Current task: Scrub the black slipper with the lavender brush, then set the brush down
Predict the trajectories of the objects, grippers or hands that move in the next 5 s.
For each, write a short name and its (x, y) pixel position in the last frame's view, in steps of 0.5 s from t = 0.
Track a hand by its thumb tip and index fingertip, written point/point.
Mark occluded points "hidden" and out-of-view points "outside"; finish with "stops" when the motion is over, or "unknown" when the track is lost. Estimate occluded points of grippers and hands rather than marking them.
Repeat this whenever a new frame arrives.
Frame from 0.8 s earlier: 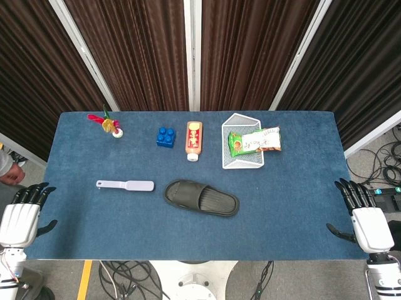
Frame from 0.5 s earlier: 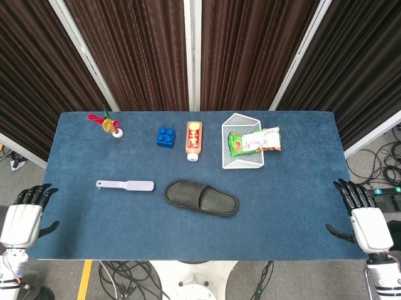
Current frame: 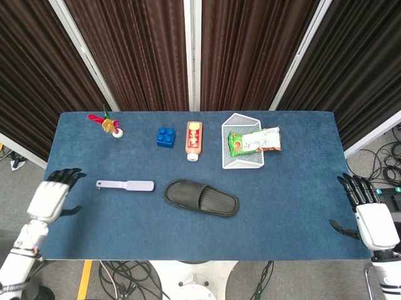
lavender brush: (125, 186) (125, 186) (125, 186) (125, 186) (125, 184) (127, 179) (135, 184) (144, 191) (148, 193) (148, 192) (155, 193)
left robot hand: (81, 207)/(86, 174) (107, 195)/(113, 170) (115, 192)/(118, 178) (118, 193)/(120, 184) (118, 191)/(120, 183) (119, 185)/(122, 178) (129, 190)/(132, 180) (137, 196)/(141, 186) (141, 198)/(145, 188) (141, 197)/(145, 187) (148, 197)/(153, 188)
right robot hand: (330, 221)/(337, 177) (331, 218)/(339, 174) (331, 219)/(339, 175) (331, 220)/(339, 177) (329, 220)/(337, 177) (319, 223)/(321, 180) (265, 221)/(255, 182) (234, 218)/(220, 182) (223, 217)/(210, 184) (218, 213)/(207, 184) (219, 208)/(207, 184)

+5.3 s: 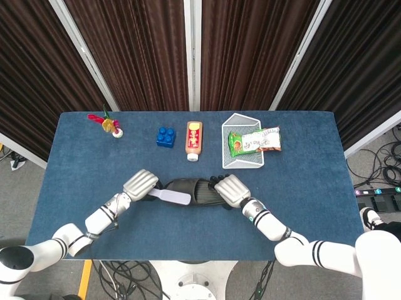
lavender brush: (163, 194) (160, 190) (158, 189) (162, 193) (161, 192) (161, 195) (159, 185) (144, 175) (140, 179) (143, 170) (143, 167)
black slipper: (199, 192) (198, 194) (196, 196) (195, 197) stops
left robot hand: (155, 198)/(160, 189) (151, 191)/(157, 182) (149, 190)/(154, 180) (152, 192)/(158, 183) (150, 190)/(157, 181) (150, 193)/(157, 184) (148, 184)/(155, 175) (134, 176)/(139, 165) (127, 183)/(130, 164) (106, 191)/(107, 155) (59, 209)/(53, 174)
right robot hand: (222, 206)/(209, 184) (223, 206)/(209, 185) (222, 208)/(208, 186) (221, 209)/(206, 188) (220, 209)/(205, 189) (220, 209)/(205, 189) (220, 210)/(204, 189) (221, 209)/(203, 185) (230, 206)/(208, 174) (265, 198)/(252, 162) (318, 205)/(319, 166)

